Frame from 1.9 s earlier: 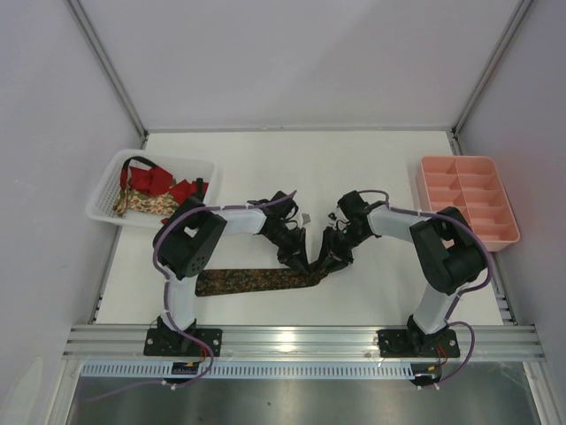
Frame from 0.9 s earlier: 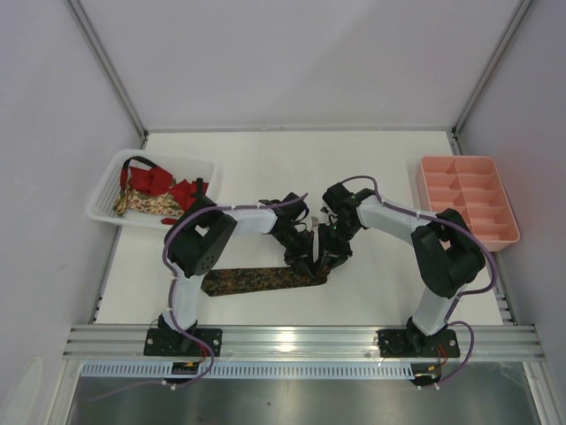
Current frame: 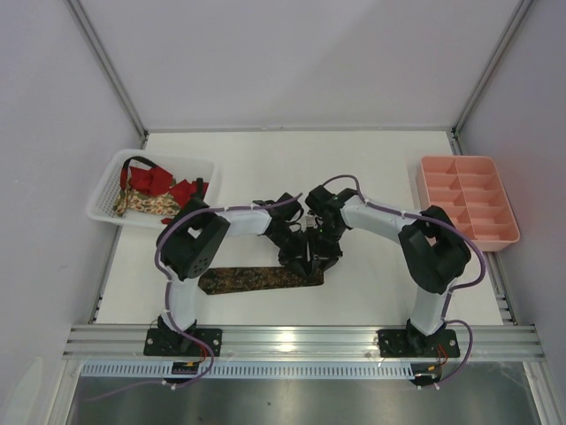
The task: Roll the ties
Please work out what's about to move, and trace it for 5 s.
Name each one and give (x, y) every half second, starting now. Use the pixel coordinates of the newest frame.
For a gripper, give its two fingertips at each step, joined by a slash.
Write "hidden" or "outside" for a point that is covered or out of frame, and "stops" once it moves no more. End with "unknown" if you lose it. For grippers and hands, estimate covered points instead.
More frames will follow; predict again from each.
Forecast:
dark patterned tie: (259, 279) (252, 281) (247, 285) (247, 285) (245, 285) stops
robot's left gripper: (309, 277)/(309, 277) (290, 278)/(290, 278) (281, 284)/(281, 284) (282, 284)/(282, 284) (281, 285)/(281, 285) (274, 284)/(274, 284) (272, 273)/(272, 273) (279, 267)/(279, 267) (274, 267)/(274, 267) (284, 269)/(284, 269) (287, 271)/(287, 271)
robot's right gripper: (312, 273)/(318, 274) (305, 275)/(311, 275) (296, 280)/(303, 279) (290, 280)/(304, 279) (284, 277)/(299, 275) (286, 272)/(297, 272) (284, 272)/(288, 273) (283, 273)/(290, 275) (281, 256)/(299, 244) (294, 279)/(301, 254) (292, 291)/(294, 265)

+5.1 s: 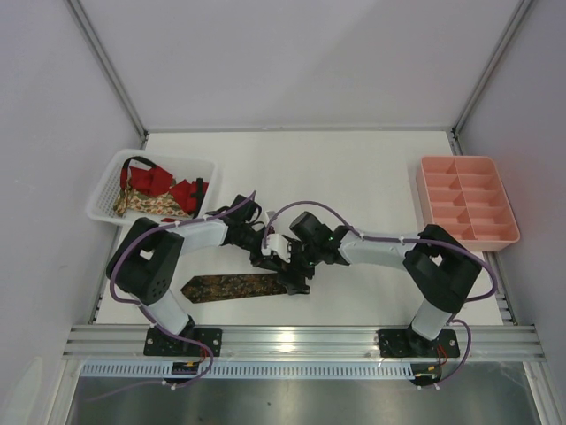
dark patterned tie: (241, 286) (241, 285) (241, 281) (243, 278) (245, 276) (246, 275) (246, 275) (245, 276) (245, 276) (246, 277) (264, 273)
robot's left gripper: (287, 271)/(287, 271) (288, 271)/(288, 271) (286, 275)/(286, 275) (289, 266)/(289, 266) (289, 268)/(289, 268) (293, 259)/(293, 259) (291, 264)/(291, 264) (287, 267)/(287, 267) (285, 269)/(285, 269) (285, 268)/(285, 268) (304, 264)/(304, 264)
robot's right gripper: (289, 293)/(291, 266) (285, 290)/(286, 266) (285, 286)/(286, 272) (287, 289)/(292, 261) (296, 263)/(310, 239) (313, 242)/(334, 230) (309, 244)/(324, 251) (299, 260)/(313, 267) (291, 265)/(301, 269) (294, 265)/(298, 266) (313, 260)/(318, 261)

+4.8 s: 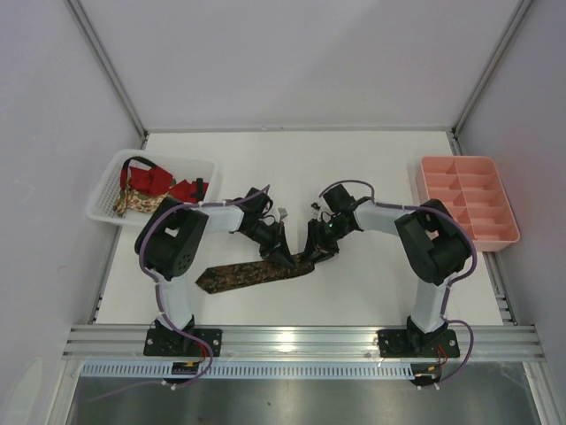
dark patterned tie: (254, 274) (282, 272) (287, 274) (284, 276) (280, 276) (278, 276) (276, 276) (267, 278) (259, 285) stops
robot's left gripper: (295, 266)/(295, 266) (314, 265)/(314, 265) (323, 265)/(323, 265) (311, 270)/(311, 270) (299, 277)/(299, 277) (313, 267)/(313, 267) (311, 269)/(311, 269) (298, 274)/(300, 274) (274, 274)/(274, 274) stops
robot's right gripper: (302, 263)/(307, 264) (330, 262)/(336, 262) (332, 264)/(338, 263) (328, 265)/(334, 264) (324, 264)/(330, 263) (321, 264)/(327, 263) (308, 265)/(314, 265) (300, 272)/(306, 272) (290, 274)/(296, 274) (285, 277)/(297, 274) (285, 271)/(300, 266)

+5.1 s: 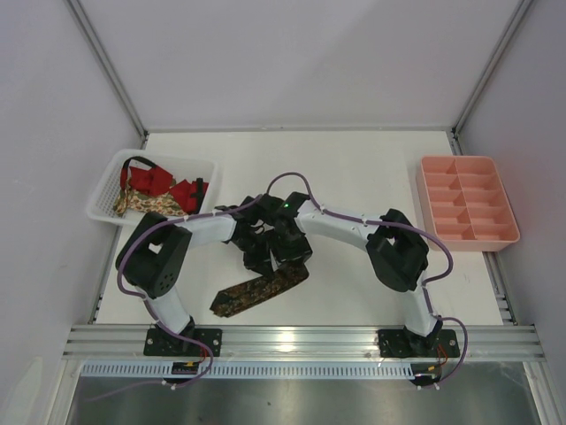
robot's left gripper: (273, 277)/(273, 277) (268, 275)/(268, 275) (267, 275)/(267, 275) (268, 275)/(268, 275) (287, 258)/(287, 258) (305, 262)/(305, 262) (309, 277)/(309, 277) (304, 285)/(304, 285) (299, 285)/(299, 285) (284, 285)/(284, 285) (279, 295)/(279, 295)
robot's right gripper: (285, 270)/(301, 264) (287, 270)/(303, 263) (287, 268)/(300, 262) (294, 263)/(299, 261) (308, 263)/(312, 264) (312, 263)/(315, 264) (315, 269)/(318, 270) (304, 272)/(309, 271) (301, 273)/(306, 271) (298, 273)/(303, 271) (296, 275)/(301, 273)

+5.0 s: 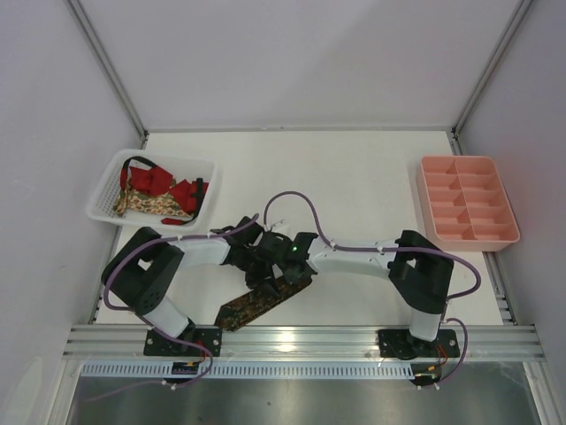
dark patterned tie: (261, 300) (260, 302) (259, 305) (258, 305) (259, 302) (260, 296) (259, 290) (259, 290) (258, 290) (261, 288) (265, 278)
robot's left gripper: (279, 295)/(279, 295) (280, 296)/(280, 296) (280, 298)/(280, 298) (280, 300)/(280, 300) (281, 294)/(281, 294) (281, 289)/(281, 289) (275, 283)/(278, 282) (273, 279)/(273, 279) (260, 298)/(260, 298) (260, 298)/(260, 298) (258, 286)/(258, 286)
robot's right gripper: (296, 275)/(301, 273) (294, 280)/(299, 277) (294, 282)/(302, 276) (291, 291)/(303, 281) (289, 292)/(304, 281) (288, 278)/(304, 269) (306, 264)/(310, 263) (299, 269)/(301, 270) (285, 275)/(286, 275) (286, 270)/(286, 270) (278, 229)/(279, 229)

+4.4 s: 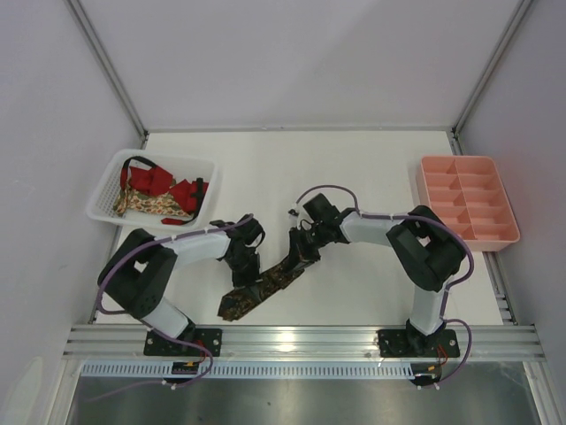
dark patterned tie: (260, 289) (264, 279) (269, 270) (272, 263) stops
robot's left gripper: (259, 299)/(259, 299) (258, 287)/(258, 287) (260, 275)/(260, 275) (269, 270)/(269, 270) (287, 229)/(289, 229) (296, 233)/(297, 233) (289, 246)/(289, 246) (289, 251)/(289, 251) (285, 248)/(286, 248) (283, 231)/(284, 231) (300, 247)/(300, 247)
robot's right gripper: (286, 272)/(286, 272) (281, 232)/(282, 233) (285, 247)/(286, 248) (302, 248)/(304, 248) (330, 228)/(331, 228) (319, 271)/(319, 271) (298, 288)/(298, 288) (289, 275)/(289, 275) (286, 270)/(286, 270) (296, 253)/(310, 256) (331, 247)/(348, 255)

